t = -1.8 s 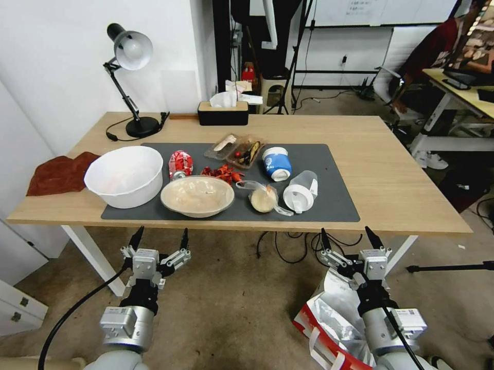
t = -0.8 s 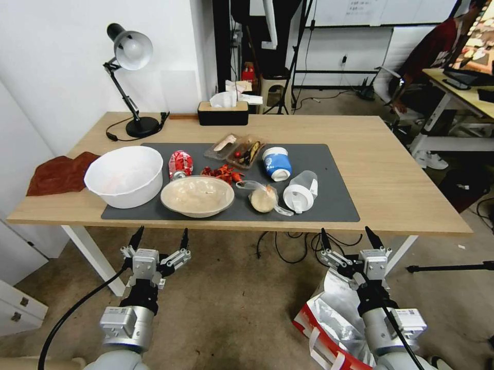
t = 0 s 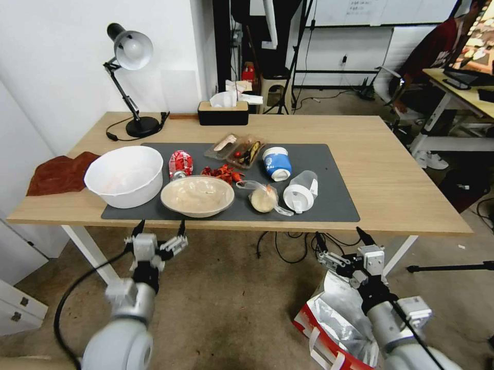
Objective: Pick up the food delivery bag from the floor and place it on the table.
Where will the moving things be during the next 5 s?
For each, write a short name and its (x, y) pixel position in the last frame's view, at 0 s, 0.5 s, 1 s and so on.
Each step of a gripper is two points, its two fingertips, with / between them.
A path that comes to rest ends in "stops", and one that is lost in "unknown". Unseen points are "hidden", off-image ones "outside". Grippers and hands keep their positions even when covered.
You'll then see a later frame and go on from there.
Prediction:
red and white delivery bag: (342, 324) (342, 324) (342, 324) (342, 324) (342, 324) (342, 324) (343, 323) (345, 321) (347, 320) (349, 318) (351, 317)
robot's left gripper: (145, 223)/(185, 223) (141, 211)/(176, 207) (109, 200)/(151, 197) (112, 205)/(153, 202) (114, 206)/(155, 203) (117, 202)/(156, 199) (115, 201)/(154, 197) (114, 202)/(153, 199) (114, 203)/(154, 200) (115, 203)/(155, 201) (118, 205)/(157, 203)
robot's right gripper: (359, 228)/(319, 232) (341, 230)/(308, 240) (397, 207)/(355, 217) stops

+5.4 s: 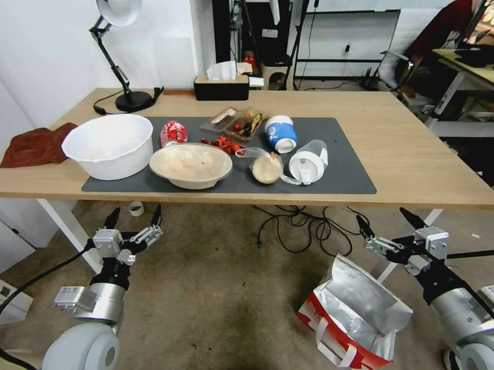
red and white delivery bag: (353, 315) (355, 314) (357, 312) (359, 310) (362, 309) (364, 307) (366, 306) (368, 304) (371, 302) (374, 301) (377, 299)

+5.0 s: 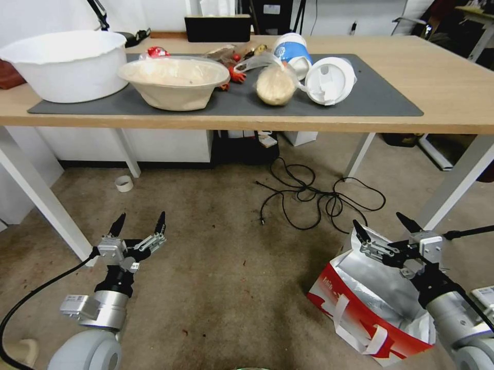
red and white delivery bag: (377, 299) (380, 297) (382, 296) (382, 296) (381, 296) (381, 296) (381, 296) (381, 296) (381, 296) (376, 292) (371, 287)
robot's left gripper: (125, 214)/(163, 213) (126, 214)/(164, 213) (126, 214)/(164, 213) (127, 214)/(164, 213) (128, 213)/(165, 212) (127, 215)/(165, 213) (130, 219)/(168, 216) (130, 222)/(168, 219) (130, 222)/(167, 218) (129, 223)/(166, 219) (126, 224)/(164, 221)
robot's right gripper: (397, 214)/(354, 221) (396, 215)/(354, 222) (397, 215)/(354, 223) (394, 218)/(353, 228) (401, 232)/(367, 249) (402, 222)/(377, 246) (411, 215)/(391, 240) (388, 217)/(372, 240) (383, 238)/(372, 255) (375, 247)/(372, 252) (358, 239)/(358, 239)

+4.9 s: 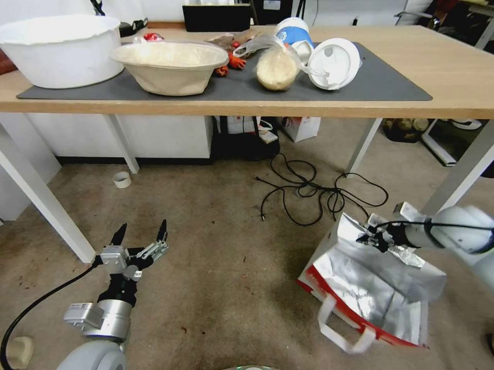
red and white delivery bag: (370, 287) (369, 291) (354, 303) (352, 305) (355, 310) (357, 314) stops
robot's right gripper: (358, 242)/(358, 242) (337, 232)/(337, 232) (315, 240)/(315, 240) (315, 240)/(315, 240) (318, 248)/(318, 248) (321, 249)/(321, 249) (320, 249)/(320, 249) stops

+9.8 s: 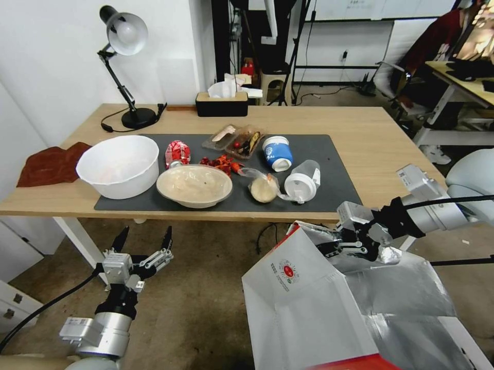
red and white delivery bag: (355, 317) (354, 316) (352, 317) (352, 319) (355, 310) (368, 265) (393, 224) (419, 182) (441, 157) (423, 152) (411, 144)
robot's left gripper: (129, 227)/(170, 227) (129, 227)/(170, 227) (129, 228)/(170, 228) (128, 226)/(169, 226) (127, 226)/(169, 226) (126, 228)/(168, 228) (126, 233)/(168, 233) (130, 234)/(174, 237) (132, 236)/(177, 238) (142, 242)/(188, 245) (142, 243)/(188, 247)
robot's right gripper: (313, 255)/(313, 255) (313, 255)/(313, 256) (312, 256)/(312, 256) (313, 255)/(313, 255) (314, 256)/(314, 256) (323, 235)/(323, 235) (356, 161)/(356, 161) (421, 91)/(421, 91) (461, 94)/(461, 95) (451, 117)/(451, 117) (435, 113)/(435, 113)

